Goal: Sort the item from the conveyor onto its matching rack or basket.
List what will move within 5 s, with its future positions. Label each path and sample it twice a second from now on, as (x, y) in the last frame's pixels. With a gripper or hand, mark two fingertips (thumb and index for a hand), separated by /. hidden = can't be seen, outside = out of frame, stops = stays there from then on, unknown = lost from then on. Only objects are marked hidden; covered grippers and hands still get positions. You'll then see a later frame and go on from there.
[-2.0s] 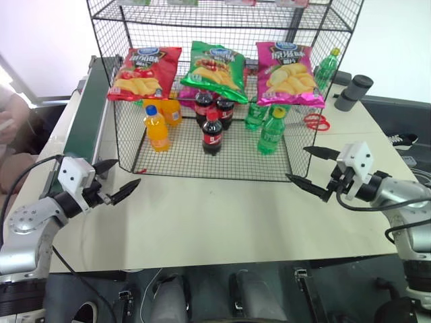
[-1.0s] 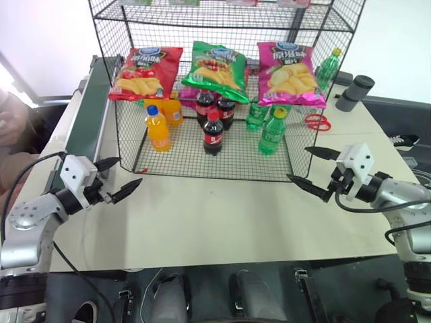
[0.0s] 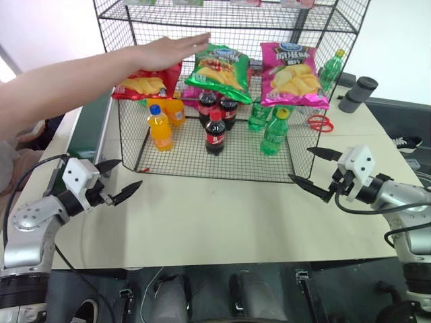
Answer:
green chip bag: (220, 73) (135, 75) (95, 40) (96, 33) (107, 66) (105, 73) (101, 81) (97, 89) (93, 98) (89, 110) (86, 122)
left gripper: (122, 160)/(143, 181) (125, 156)/(145, 176) (129, 156)/(149, 176) (130, 160)/(149, 181) (127, 165)/(146, 185) (118, 165)/(139, 185) (103, 168)/(127, 188) (88, 171)/(115, 191) (56, 180)/(83, 203) (33, 184)/(56, 208) (40, 178)/(63, 203)
right gripper: (306, 149)/(288, 174) (303, 147)/(284, 172) (298, 144)/(279, 170) (292, 140)/(274, 167) (288, 141)/(270, 168) (280, 143)/(263, 171) (268, 148)/(254, 177) (257, 153)/(245, 183) (228, 169)/(223, 201) (212, 170)/(209, 202) (215, 169)/(211, 201)
human hand: (191, 54)/(210, 34) (123, 52)/(131, 40) (83, 24)/(86, 16) (94, 34)/(100, 29) (118, 69)/(131, 68) (120, 75)/(133, 75) outside outside outside outside outside

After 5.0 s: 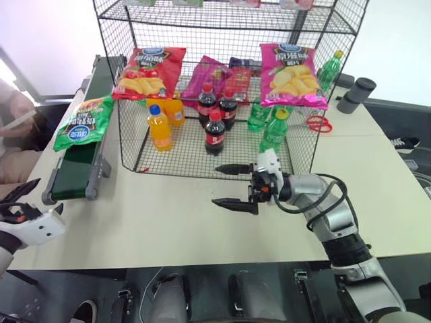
green chip bag: (86, 122) (82, 135) (78, 150) (74, 161) (70, 172) (114, 180) (168, 193) (204, 184) (201, 165) (207, 166) (219, 140)
left gripper: (40, 178)/(63, 203) (46, 178)/(67, 203) (49, 175)/(70, 199) (56, 179)/(68, 193) (62, 183)/(65, 186) (104, 186)/(104, 189) (155, 192)/(153, 195) (190, 183)/(187, 184) (186, 163)/(182, 165) (182, 164)/(180, 168) (163, 152)/(168, 167)
right gripper: (215, 169)/(211, 201) (215, 158)/(209, 190) (215, 159)/(209, 190) (219, 156)/(212, 188) (223, 154)/(215, 185) (236, 164)/(232, 192) (253, 177)/(254, 200) (253, 187)/(251, 208) (239, 183)/(232, 199) (239, 186)/(237, 189) (253, 159)/(250, 163)

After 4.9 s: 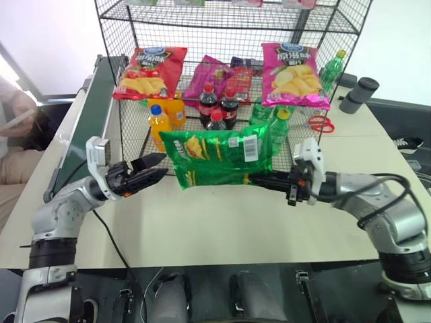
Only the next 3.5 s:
green chip bag: (220, 156) (219, 75) (222, 80) (239, 68) (231, 73) (221, 73) (222, 74) (225, 76)
left gripper: (166, 155)/(168, 170) (152, 141)/(168, 155) (154, 133)/(178, 149) (157, 134)/(183, 150) (159, 136)/(184, 152) (162, 136)/(187, 153) (153, 145)/(177, 161) (140, 155)/(164, 172)
right gripper: (250, 175)/(248, 178) (263, 96)/(259, 103) (263, 78)/(259, 75) (272, 72)/(269, 69) (255, 74)/(271, 60) (235, 83)/(255, 66) (257, 96)/(259, 98) (289, 110)/(269, 134)

